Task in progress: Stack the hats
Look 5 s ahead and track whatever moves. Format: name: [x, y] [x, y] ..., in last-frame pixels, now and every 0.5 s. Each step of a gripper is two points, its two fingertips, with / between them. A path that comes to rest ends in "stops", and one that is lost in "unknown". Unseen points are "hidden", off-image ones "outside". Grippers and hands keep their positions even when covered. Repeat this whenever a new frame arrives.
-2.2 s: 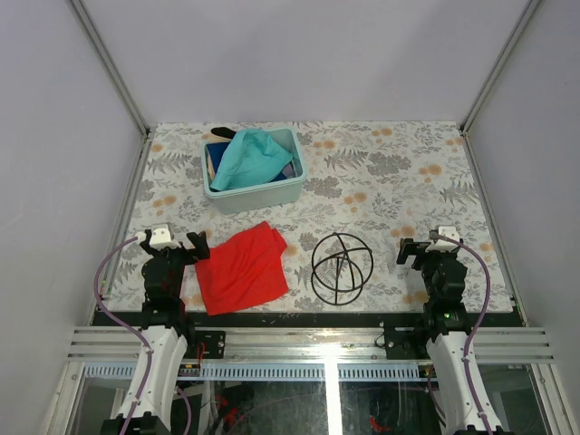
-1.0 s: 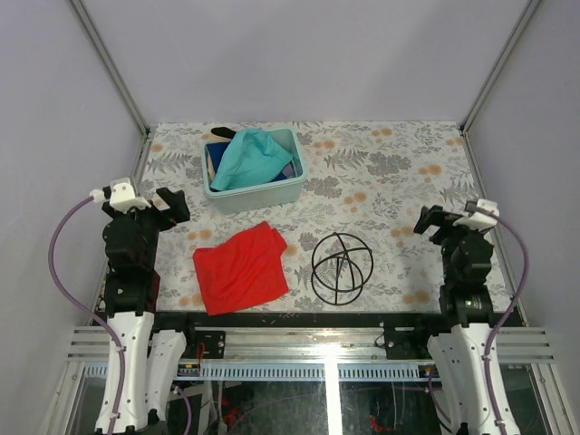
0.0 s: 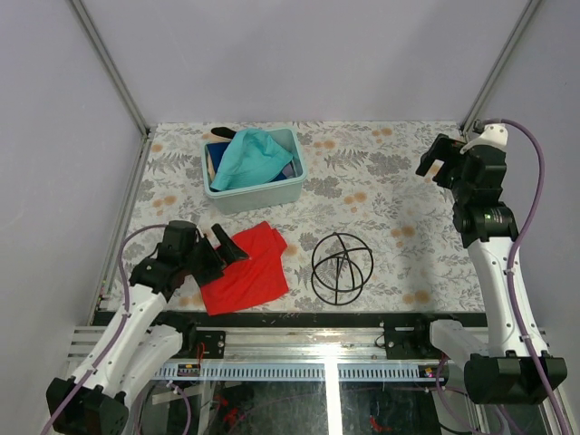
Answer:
red hat: [241, 269] [243, 265] [212, 251] [188, 225] [180, 184] stops
robot's left gripper: [225, 273]/[248, 256] [227, 278]/[242, 253] [192, 258]/[198, 229] [165, 237]/[168, 209] [168, 189]/[175, 163] [142, 164]/[154, 136] [162, 207]/[168, 178] [158, 201]/[165, 170] [181, 149]/[175, 122] [215, 107]/[226, 85] [231, 126]/[252, 115]
robot's right gripper: [425, 156]/[458, 166] [426, 158]/[459, 168] [424, 161]/[458, 170] [421, 162]/[454, 172] [407, 174]/[438, 181] [407, 151]/[440, 158] [386, 147]/[414, 152] [383, 139]/[408, 145] [374, 138]/[398, 144] [373, 139]/[397, 144] [378, 145]/[404, 150]

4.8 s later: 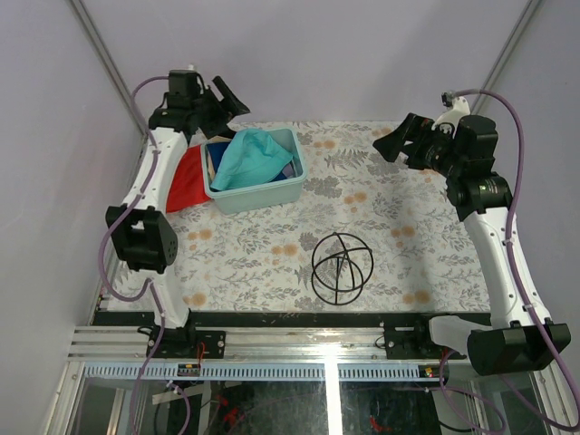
turquoise bucket hat: [249, 160] [250, 160] [251, 160] [251, 160] [251, 151] [251, 145] [251, 147] [248, 151] [246, 152] [246, 151] [251, 146]
black wire hat stand: [342, 268] [342, 268] [342, 268] [342, 268] [342, 268] [342, 268] [342, 268] [342, 268] [340, 260] [334, 249] [330, 242]
robot's left gripper: [225, 125]/[243, 109] [222, 134]/[244, 125] [233, 143]/[252, 139] [240, 134]/[241, 134] [239, 122]/[239, 122] [239, 118]/[239, 118] [238, 119]/[238, 119] [236, 123]/[236, 123] [235, 125]/[235, 125] [234, 124]/[234, 124] [235, 112]/[235, 112]
robot's right gripper: [375, 143]/[401, 147] [379, 146]/[407, 150] [384, 151]/[413, 156] [384, 204]/[407, 212] [383, 224]/[397, 229] [365, 241]/[380, 247] [343, 250]/[360, 255] [337, 250]/[353, 254] [338, 243]/[348, 245] [329, 227]/[338, 229] [327, 215]/[346, 220]

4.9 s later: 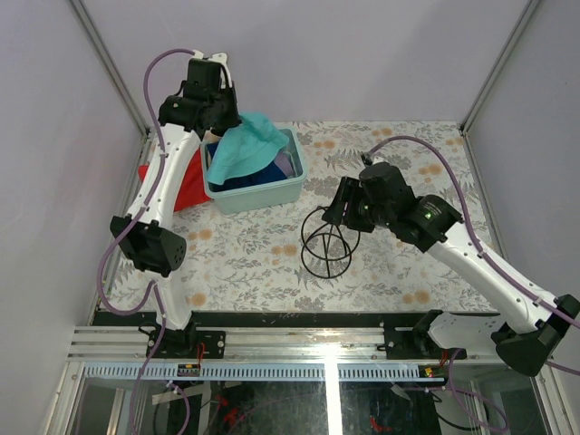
turquoise bucket hat: [246, 148] [265, 142] [284, 136] [289, 133] [291, 133] [291, 134] [294, 142] [295, 161] [305, 155] [315, 149] [319, 146]
robot's left gripper: [234, 119]/[234, 119] [244, 105]/[244, 105] [268, 102]/[268, 102] [276, 101]/[276, 101] [278, 98]/[278, 98] [278, 103]/[278, 103] [278, 108]/[278, 108] [297, 138]/[297, 138] [308, 110]/[308, 110] stops
robot's right gripper: [324, 216]/[342, 220] [339, 212]/[361, 217] [319, 200]/[336, 199] [304, 178]/[321, 176] [303, 169]/[322, 168] [306, 163]/[316, 162] [321, 157]/[321, 157] [348, 167]/[351, 167] [348, 196]/[357, 196] [337, 184]/[354, 183] [333, 168]/[348, 170]

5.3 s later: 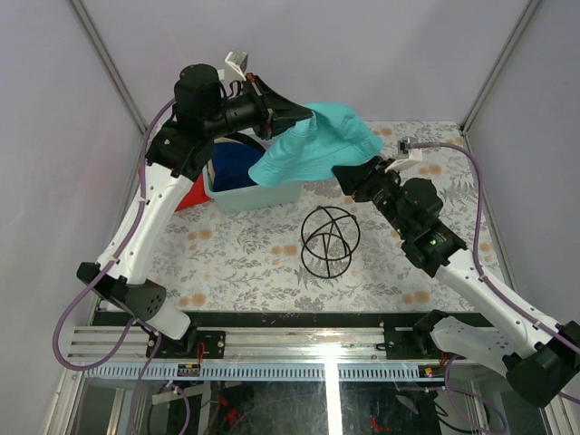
turquoise bucket hat: [317, 146] [325, 147] [338, 165] [327, 181] [325, 194] [325, 215] [328, 230] [331, 243] stops
robot's left gripper: [309, 110]/[309, 110] [309, 119]/[309, 119] [308, 137]/[308, 137] [307, 146]/[307, 146] [304, 159]/[304, 159] [309, 184]/[309, 184] [295, 192]/[319, 179] [273, 178]/[282, 156] [271, 168]/[280, 148] [247, 178]/[259, 169] [241, 218]/[246, 214]
robot's right gripper: [335, 166]/[342, 167] [343, 166]/[343, 166] [355, 178]/[355, 178] [343, 197]/[343, 197] [345, 215]/[345, 215] [347, 240]/[347, 240] [355, 261]/[355, 261] [356, 276]/[356, 276] [352, 279]/[361, 283] [370, 272]/[376, 274] [371, 298]/[371, 298]

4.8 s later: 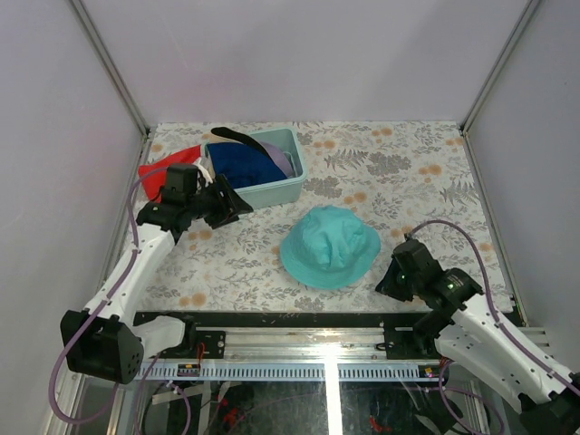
turquoise bucket hat: [330, 247] [330, 247] [326, 244] [320, 238] [326, 239] stops
pale green plastic bin: [255, 170] [255, 170] [255, 170] [255, 170] [255, 170] [255, 169] [257, 154] [258, 146] stops
dark blue hat: [244, 167] [244, 167] [244, 167] [244, 167] [244, 167] [244, 165] [248, 146] [250, 136] [250, 136] [250, 136] [253, 129]
beige hat with black brim: [239, 158] [239, 158] [239, 158] [239, 158] [239, 158] [239, 156] [248, 137] [252, 128] stops
lavender hat: [276, 162] [276, 162] [276, 162] [276, 162] [276, 162] [276, 161] [281, 148] [283, 140] stops
robot's left gripper: [240, 216]/[252, 209] [229, 212]/[252, 197] [224, 206]/[247, 189] [220, 204]/[243, 186] [219, 212]/[239, 195] [229, 207]/[234, 203] [236, 183]/[240, 180] [204, 116]/[225, 102] [209, 141]/[228, 132] [216, 139]/[230, 135] [223, 128]/[223, 128]
robot's right gripper: [377, 289]/[377, 289] [355, 290]/[355, 290] [343, 275]/[343, 275] [338, 266]/[338, 266] [358, 261]/[361, 263] [379, 270]/[382, 272] [387, 264]/[390, 266] [382, 255]/[391, 260] [380, 249]/[389, 254] [377, 240]/[388, 245] [379, 234]/[391, 238]

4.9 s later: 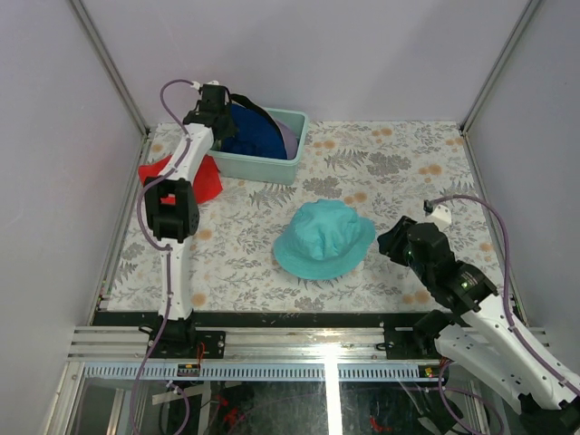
dark blue hat: [252, 133] [257, 100] [248, 110] [254, 127] [267, 129] [269, 131] [271, 134] [277, 141] [286, 150] [297, 157] [315, 171]
robot's left gripper: [224, 132]/[224, 132] [221, 80]/[221, 80] [235, 104]/[235, 104] [249, 117]/[249, 117] [253, 103]/[253, 103] [262, 111]/[262, 111] [266, 111]/[266, 111] [267, 115]/[267, 115] [269, 114]/[269, 114] [263, 129]/[267, 108] [275, 178]/[279, 164]
robot's right gripper: [379, 237]/[391, 241] [362, 190]/[379, 189] [312, 105]/[329, 86] [298, 128]/[302, 118] [310, 130]/[314, 121] [273, 164]/[294, 140] [274, 169]/[299, 146] [271, 160]/[288, 145] [280, 153]/[280, 153] [312, 123]/[312, 123] [332, 137]/[332, 137]

